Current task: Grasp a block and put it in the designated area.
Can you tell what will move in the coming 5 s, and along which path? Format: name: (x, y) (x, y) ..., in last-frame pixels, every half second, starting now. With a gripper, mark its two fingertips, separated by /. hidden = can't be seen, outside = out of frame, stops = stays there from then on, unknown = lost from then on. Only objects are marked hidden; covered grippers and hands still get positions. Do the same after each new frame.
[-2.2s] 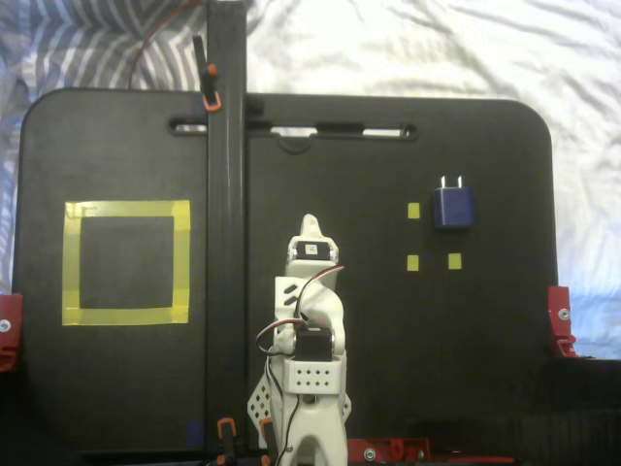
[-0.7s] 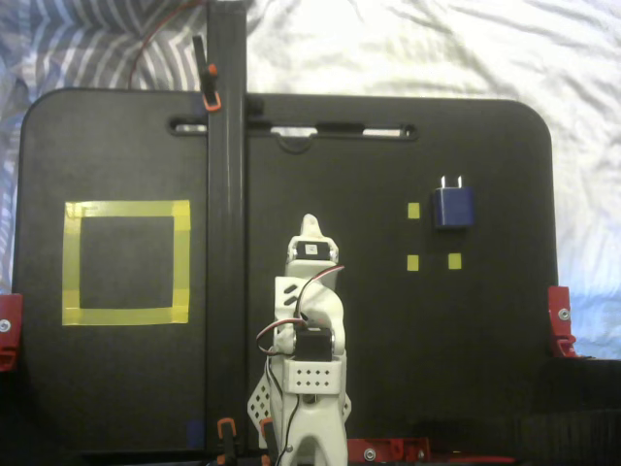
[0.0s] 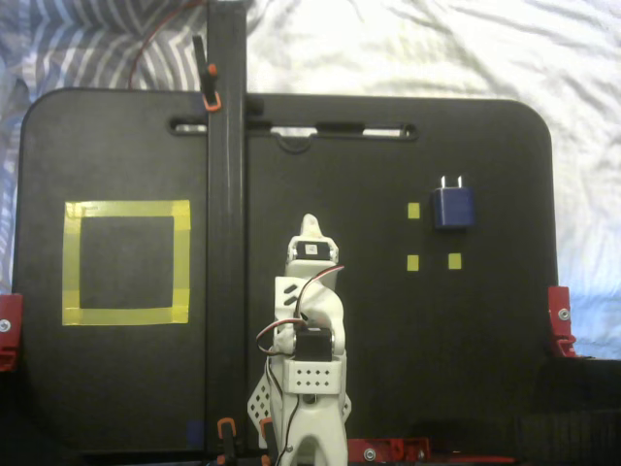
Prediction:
white robot gripper: (310, 216)/(308, 220) (310, 216)/(308, 220) (310, 216)/(308, 220) (311, 212)/(310, 216) (331, 189)/(328, 194) (369, 158)/(366, 164) (398, 164)/(396, 172) (426, 216)/(431, 222) (457, 228)/(463, 231) (453, 215)/(463, 218) (441, 199)/(455, 202)

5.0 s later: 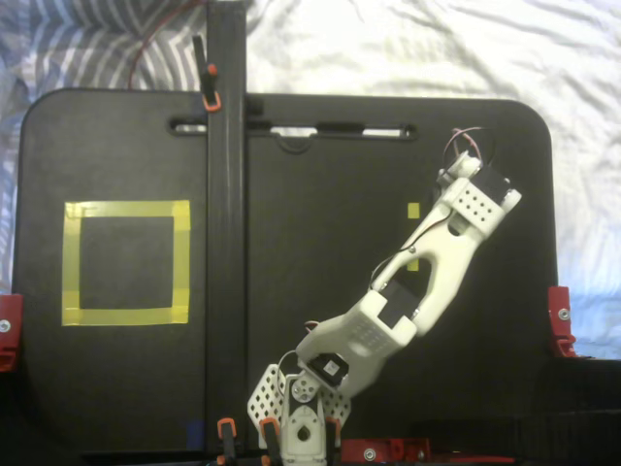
blue plug charger: (453, 206) (453, 206) (454, 206) (455, 206) (444, 198) (438, 193) hidden hidden hidden hidden hidden
white robot gripper: (441, 199)/(455, 202) (411, 198)/(472, 208) (419, 201)/(473, 209) (427, 205)/(474, 210) (415, 194)/(461, 201) (383, 171)/(429, 181) (304, 149)/(349, 151) (221, 162)/(264, 153) (157, 206)/(194, 188) (121, 246)/(155, 224) (119, 260)/(155, 242)

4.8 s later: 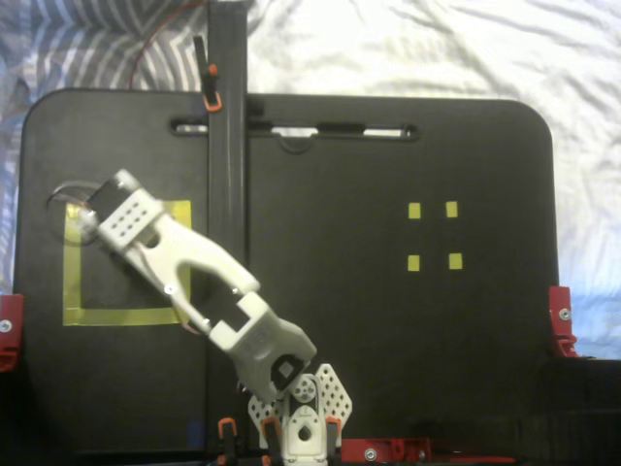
white robot gripper: (117, 257)/(151, 236) (121, 264)/(160, 250) (116, 267)/(160, 251) (112, 269)/(160, 252) (109, 260)/(154, 242) (114, 238)/(151, 221) (143, 195)/(174, 183) (172, 152)/(197, 144) (300, 112)/(317, 114) (360, 107)/(367, 113) (353, 100)/(352, 108)

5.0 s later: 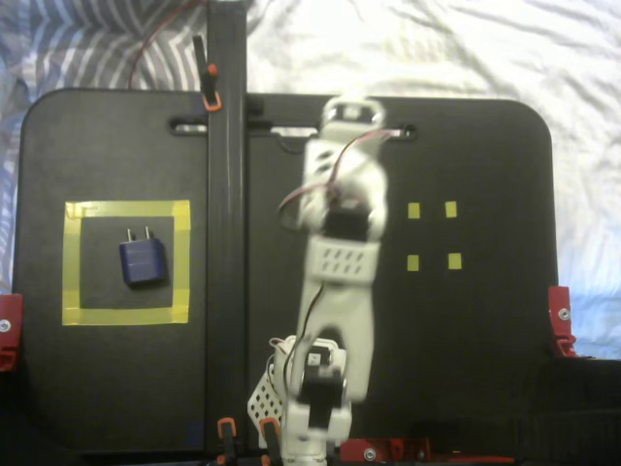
white robot gripper: (353, 100)/(352, 108) (317, 128)/(315, 138) (300, 182)/(300, 195) (305, 198)/(305, 207) (305, 211)/(304, 216) stops

